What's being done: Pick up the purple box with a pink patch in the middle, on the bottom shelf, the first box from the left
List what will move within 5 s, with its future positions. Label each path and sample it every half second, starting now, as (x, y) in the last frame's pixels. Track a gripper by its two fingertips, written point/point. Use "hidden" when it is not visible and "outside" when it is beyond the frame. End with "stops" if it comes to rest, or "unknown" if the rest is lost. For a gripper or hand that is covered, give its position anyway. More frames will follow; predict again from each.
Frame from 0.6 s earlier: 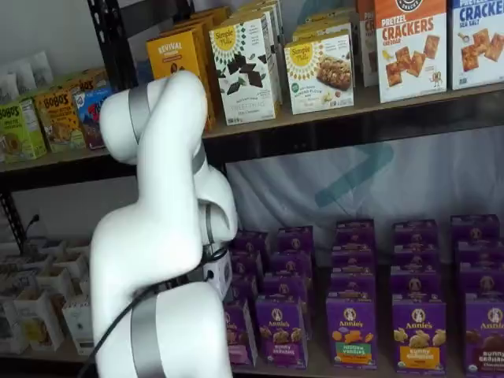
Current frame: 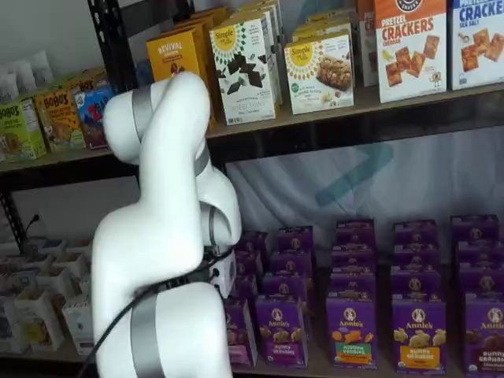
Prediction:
gripper: (223, 318)/(232, 293) (226, 316)/(235, 291) (230, 314)/(238, 290) (231, 320)/(239, 296) (233, 324)/(240, 300) (233, 328)/(241, 305) (235, 326)/(241, 308) (235, 326)/(241, 309) (236, 324)/(240, 313) (236, 323)/(239, 316) (235, 324)/(238, 317)

